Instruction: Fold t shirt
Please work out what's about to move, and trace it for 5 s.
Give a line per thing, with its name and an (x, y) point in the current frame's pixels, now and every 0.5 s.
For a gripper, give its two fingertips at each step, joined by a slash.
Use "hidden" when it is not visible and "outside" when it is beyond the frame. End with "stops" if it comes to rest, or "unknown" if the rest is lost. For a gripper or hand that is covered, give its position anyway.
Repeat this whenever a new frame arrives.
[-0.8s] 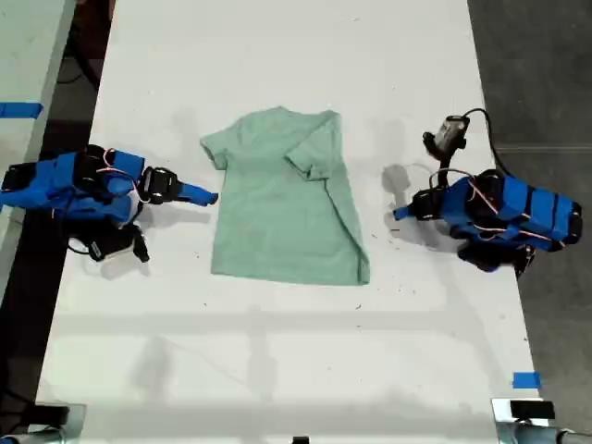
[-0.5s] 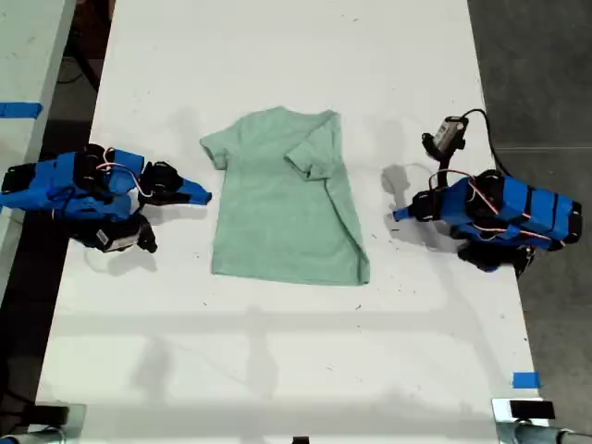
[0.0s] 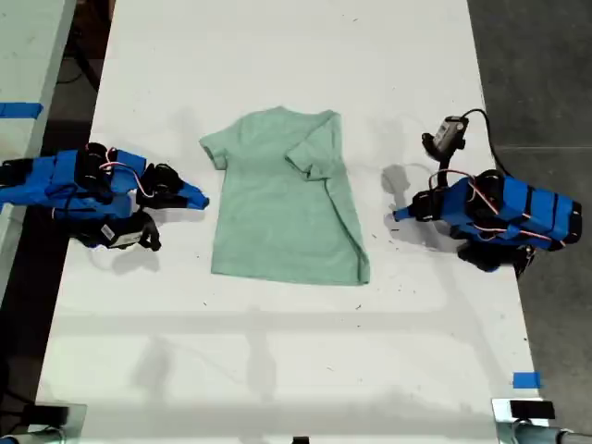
robot's left gripper: (205, 207)/(205, 206) (211, 146)/(211, 146) (211, 146)/(227, 142) (210, 143)/(226, 139) (209, 153)/(213, 152) (206, 152)/(207, 152) (255, 141)/(255, 140) (284, 161)/(287, 161) (266, 158)/(286, 156) (206, 132)/(215, 125) (208, 196)/(208, 196)

